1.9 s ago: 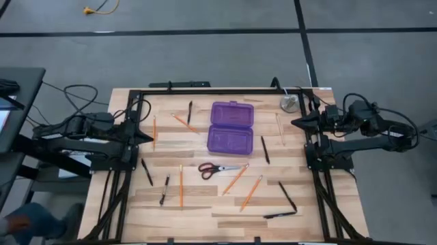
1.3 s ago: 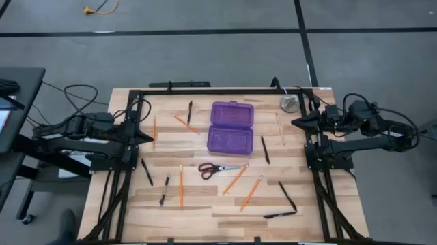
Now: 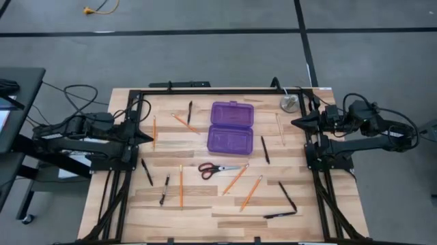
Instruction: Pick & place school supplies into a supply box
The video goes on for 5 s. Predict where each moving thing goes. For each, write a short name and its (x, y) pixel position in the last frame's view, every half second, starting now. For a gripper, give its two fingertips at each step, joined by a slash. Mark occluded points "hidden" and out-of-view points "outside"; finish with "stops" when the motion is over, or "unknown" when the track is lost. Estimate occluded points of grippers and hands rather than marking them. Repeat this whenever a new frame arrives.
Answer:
robot's left gripper: (155, 140)/(155, 140) (155, 137)/(155, 137) (156, 134)/(156, 134) (158, 130)/(158, 130) (171, 132)/(171, 132) (175, 132)/(175, 134) (174, 130)/(174, 132) (174, 135)/(174, 137) (175, 137)/(175, 139) (178, 136)/(179, 142) (174, 127)/(176, 136)
robot's right gripper: (290, 123)/(290, 123) (290, 122)/(290, 122) (296, 115)/(296, 115) (301, 87)/(301, 87) (279, 98)/(279, 98) (277, 111)/(278, 110) (277, 119)/(283, 116) (277, 129)/(284, 124) (278, 130)/(284, 126) (275, 132)/(282, 128) (278, 129)/(284, 125)

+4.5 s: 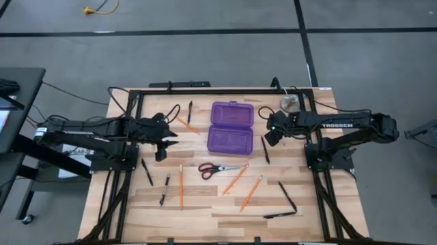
light wooden pencil: (280, 129) (280, 129) (280, 129) (280, 129) (280, 129) (280, 129) (280, 129) (281, 128) (279, 126) (272, 122) (259, 124)
robot's left gripper: (178, 136)/(179, 142) (174, 127)/(176, 136) stops
robot's right gripper: (275, 132)/(282, 128) (278, 129)/(284, 125) (277, 131)/(283, 128) (277, 131)/(282, 128) (277, 132)/(280, 130) (278, 131)/(279, 131) (278, 131)/(278, 131) (279, 130)/(279, 130) (278, 129)/(278, 129) (268, 121)/(268, 121) (249, 125)/(249, 125)

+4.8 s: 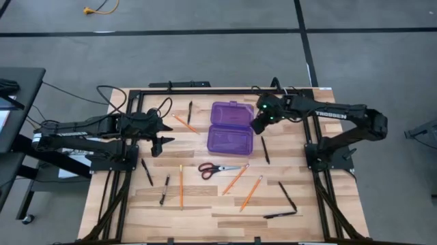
light wooden pencil: (266, 121) (250, 128) (234, 136) stops
robot's right gripper: (258, 121)/(258, 121) (239, 130)/(239, 130) (235, 139)/(235, 139) (233, 139)/(233, 138) (233, 139)/(234, 138) (235, 140)/(235, 138) (241, 139)/(242, 138) (256, 129)/(257, 127) (273, 138)/(275, 137) (268, 142)/(272, 139) (263, 147)/(268, 143)

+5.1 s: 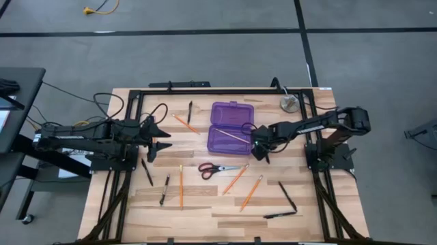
black pen: (265, 150) (265, 150) (263, 147) (261, 143) (259, 140) (240, 135) (232, 140) stops
robot's left gripper: (172, 137)/(173, 145) (172, 137)/(173, 145) (172, 137)/(173, 145) (172, 137)/(173, 145) (172, 137)/(173, 145) (172, 137)/(173, 145) (172, 137)/(173, 145) (172, 137)/(173, 145) (174, 127)/(177, 134) (179, 107)/(184, 111) (190, 102)/(196, 105)
robot's right gripper: (263, 148)/(268, 144) (264, 148)/(267, 145) (265, 147)/(266, 146) (265, 144)/(265, 144) (256, 137)/(257, 137) (237, 132)/(237, 132) (230, 139)/(230, 138) (230, 140)/(232, 138) (232, 137)/(234, 132) (240, 117)/(243, 111) (254, 114)/(258, 109)

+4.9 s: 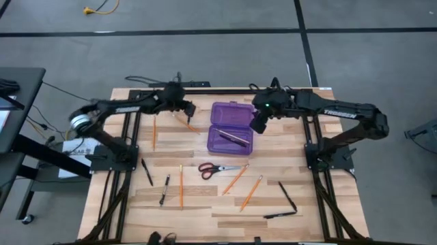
black pen: (190, 113) (190, 113) (190, 113) (190, 113) (191, 114) (192, 113) (196, 117) (208, 125) (220, 134) (225, 138) (228, 142)
orange pencil: (186, 124) (186, 124) (186, 124) (185, 124) (184, 125) (182, 128) (171, 137) (169, 139) stops
robot's left gripper: (188, 101)/(194, 105) (188, 105)/(194, 108) (187, 108)/(193, 111) (189, 111)/(194, 115) (191, 115)/(192, 115) (191, 113)/(192, 113) (200, 116)/(201, 116) (217, 123)/(217, 123) (222, 131)/(221, 132) (230, 140)/(229, 141) (231, 140)/(230, 142)
robot's right gripper: (253, 113)/(256, 108) (258, 116)/(261, 111) (257, 116)/(261, 111) (256, 119)/(260, 113) (256, 119)/(260, 113) (257, 119)/(260, 114) (257, 118)/(261, 113) (261, 120)/(264, 114) stops

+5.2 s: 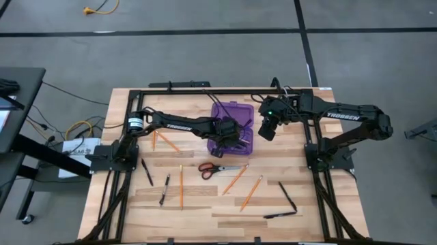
black pen: (287, 197) (287, 197) (287, 197) (287, 197) (287, 197) hidden hidden hidden hidden hidden (277, 163)
robot's left gripper: (231, 138)/(229, 142) (228, 137)/(227, 143) (208, 138)/(208, 144) (182, 143)/(182, 149) (177, 150)/(176, 156) (176, 155)/(175, 162) stops
robot's right gripper: (263, 121)/(266, 116) (265, 123)/(268, 117) (265, 133)/(268, 127) (265, 151)/(268, 145) (270, 171)/(273, 166) (277, 188)/(281, 184) (281, 197)/(287, 192) (282, 196)/(287, 192) (285, 194)/(285, 194) (289, 188)/(289, 188) (278, 166)/(278, 166)

